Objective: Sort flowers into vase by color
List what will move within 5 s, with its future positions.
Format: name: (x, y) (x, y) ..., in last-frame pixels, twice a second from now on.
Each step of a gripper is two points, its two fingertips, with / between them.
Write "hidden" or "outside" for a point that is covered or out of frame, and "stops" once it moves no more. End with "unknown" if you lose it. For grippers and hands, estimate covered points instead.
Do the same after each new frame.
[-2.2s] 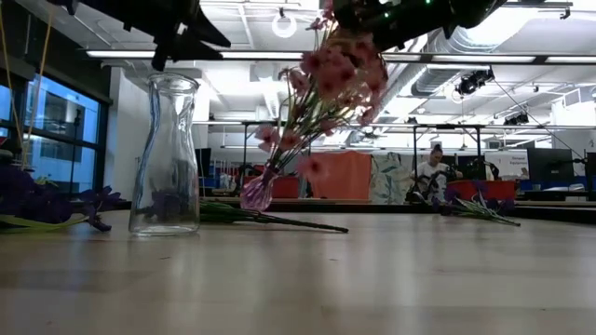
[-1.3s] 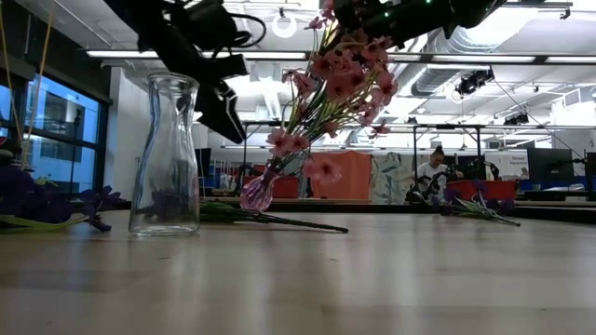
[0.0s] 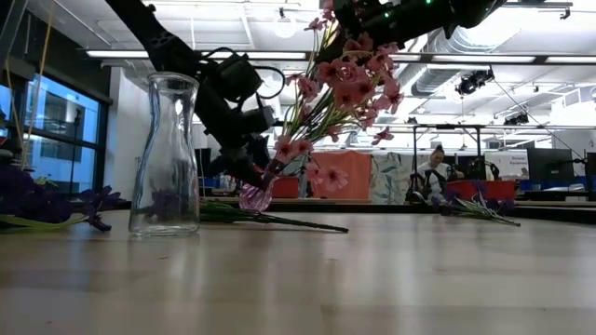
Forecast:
small pink glass vase: (259, 189) (264, 187) (286, 170) (311, 151) (323, 160) (328, 152) (326, 148) (323, 144) (321, 131) (319, 118) (316, 121)
pink flower bunch: (332, 101) (339, 100) (353, 59) (364, 38) (371, 41) (369, 34) (362, 28) (356, 24) (355, 18) (354, 12) (350, 15)
robot's left gripper: (274, 175)/(266, 187) (278, 176)/(277, 180) (300, 150)/(301, 151) (323, 125)/(325, 125) (332, 138)/(335, 137) (335, 131)/(338, 130) (332, 128)/(336, 127) (330, 126)/(334, 125) (336, 120)/(340, 118) (321, 104)/(324, 102) (318, 106)/(322, 103)
robot's right gripper: (317, 62)/(317, 62) (317, 60)/(317, 60) (324, 36)/(324, 36) (333, 37)/(333, 37) (336, 51)/(336, 51) (333, 43)/(334, 46) outside/(346, 10) outside (332, 12)/(348, 37) outside/(360, 14) outside

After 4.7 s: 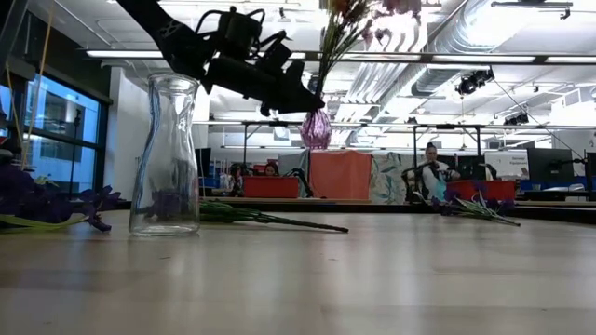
small pink glass vase: (316, 121) (316, 121) (313, 151) (317, 165) (318, 178) (306, 186) (303, 172) (299, 137) (317, 106) (347, 75) (343, 67)
pink flower bunch: (352, 13) (348, 17) (329, 48) (337, 64) (351, 84) (379, 122) (374, 110) (347, 68) (322, 45) (354, 6) (352, 4)
robot's left gripper: (319, 106)/(322, 104) (318, 106)/(322, 103) (313, 134)/(317, 131) (318, 155)/(323, 155) (324, 159)/(332, 158) (321, 172)/(328, 172) (315, 169)/(319, 168) (307, 119)/(311, 116) (323, 90)/(326, 84) (355, 53)/(360, 50) (344, 52)/(349, 49)
robot's right gripper: outside outside outside outside outside outside outside (423, 14)/(437, 24) (389, 98)/(389, 99) (380, 66)/(380, 66) (376, 36)/(376, 36)

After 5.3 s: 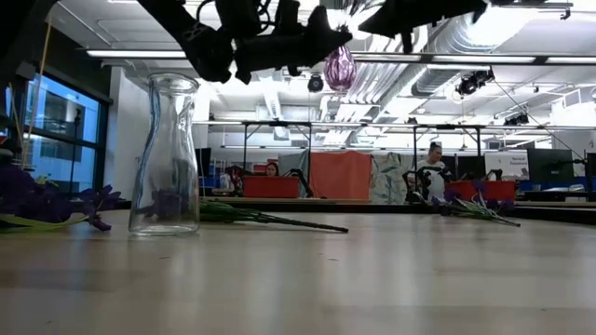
small pink glass vase: (341, 61) (341, 72) (339, 71) (344, 74) (340, 79) (345, 75) (339, 106) (316, 143) (306, 172) (309, 185) (313, 188)
pink flower bunch: (350, 3) (341, 4) (335, 5) (324, 5) (331, 6) (338, 5) (345, 22) (334, 48) (331, 64) (339, 74) (344, 78)
robot's left gripper: (344, 42)/(348, 38) (342, 60)/(346, 56) (340, 56)/(343, 51) (350, 55)/(353, 50) (344, 61)/(348, 57) (350, 57)/(354, 53) (346, 89)/(350, 86) (314, 131)/(318, 127) (314, 156)/(319, 155) (320, 165)/(325, 163) (322, 165)/(331, 164)
robot's right gripper: (358, 28)/(358, 28) (340, 17)/(340, 17) (353, 20)/(353, 20) (327, 27)/(327, 27) (351, 20)/(351, 20) (349, 27)/(349, 27) (389, 22)/(389, 22) (385, 44)/(385, 44) (376, 111)/(376, 111) (361, 139)/(361, 139) (335, 163)/(335, 163)

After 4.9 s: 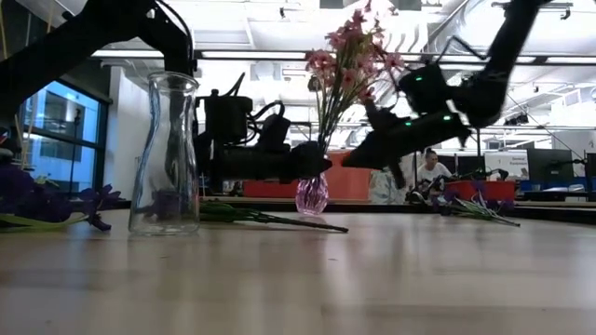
pink flower bunch: (346, 78) (336, 75) (326, 73) stops
robot's left gripper: (322, 165)/(331, 164) (321, 166)/(330, 165) (321, 168)/(329, 167) (317, 162)/(325, 161) (315, 168)/(323, 167) (320, 171)/(328, 171) (319, 173)/(328, 171) (318, 172)/(334, 170) (286, 152)/(301, 150) (255, 114)/(265, 93) (255, 98)/(260, 69)
robot's right gripper: (343, 164)/(343, 164) (316, 164)/(316, 164) (317, 166)/(317, 166) (316, 164)/(316, 164) (317, 165)/(317, 165) (318, 166)/(318, 166) (318, 166)/(318, 166) (318, 166)/(318, 166) (322, 158)/(322, 158) (370, 148)/(370, 149) (444, 112)/(444, 112)

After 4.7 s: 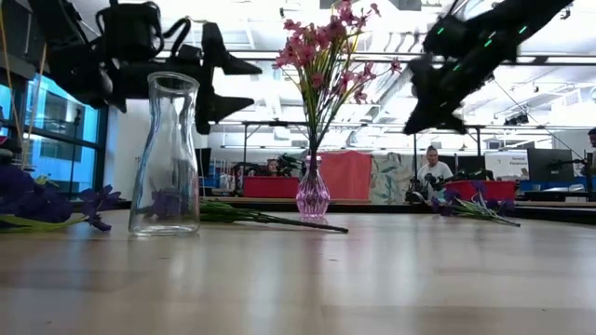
robot's left gripper: (255, 101)/(262, 74) (256, 99)/(260, 67) (287, 61)/(288, 15) (203, 31)/(209, 4) (173, 45)/(173, 13) (172, 39)/(174, 2) (183, 21)/outside outside outside outside outside
robot's right gripper: (400, 135)/(400, 135) (444, 100)/(445, 101) (434, 101)/(432, 127) (331, 112)/(344, 141) (255, 185)/(278, 188) (242, 220)/(265, 224) (267, 221)/(269, 221) (298, 55)/(298, 55) outside outside outside

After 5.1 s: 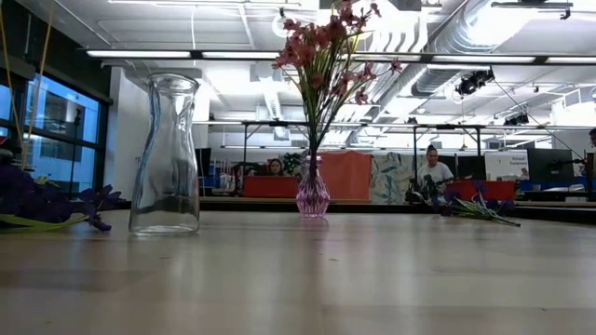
purple flower bunch with long dark stem: hidden hidden hidden (171, 14) (164, 30) (158, 47) stops
robot's right gripper: outside outside outside outside outside outside outside (390, 77)/(415, 103) (467, 203)/(504, 209) (470, 211)/(502, 212) (480, 221)/(490, 222)

